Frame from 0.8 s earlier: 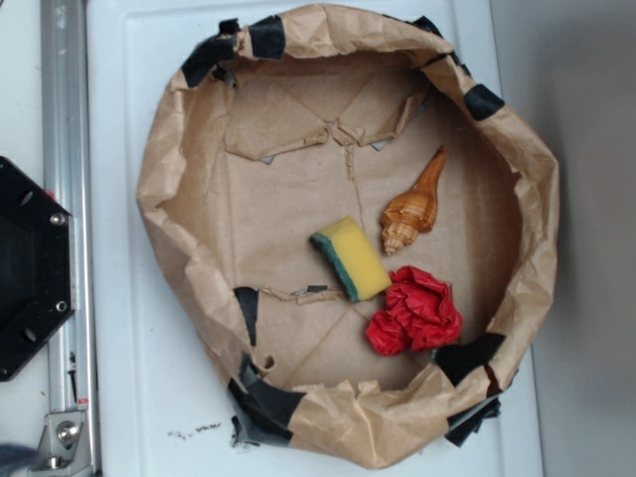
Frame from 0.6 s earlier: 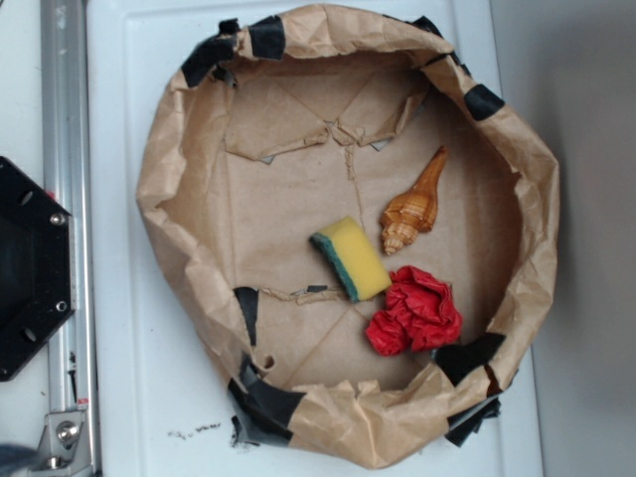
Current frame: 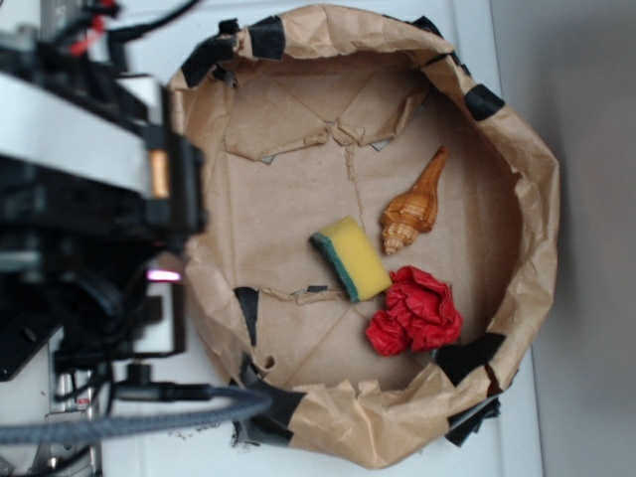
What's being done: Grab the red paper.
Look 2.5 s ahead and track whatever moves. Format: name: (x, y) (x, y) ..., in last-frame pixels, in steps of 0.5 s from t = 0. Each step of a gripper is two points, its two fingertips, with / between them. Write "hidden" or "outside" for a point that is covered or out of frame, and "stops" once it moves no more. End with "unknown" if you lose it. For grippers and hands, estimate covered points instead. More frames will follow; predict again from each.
crumpled red paper: (414, 312) (414, 312) (414, 312) (426, 324) (414, 311) (380, 256)
yellow and green sponge: (350, 259) (350, 259) (350, 259) (348, 262) hidden (294, 263)
black robot gripper: (159, 107)/(165, 318) (341, 132)/(302, 308) (426, 185)/(393, 335) (456, 269)/(435, 347) (429, 279)/(413, 329) (383, 226)/(369, 275)

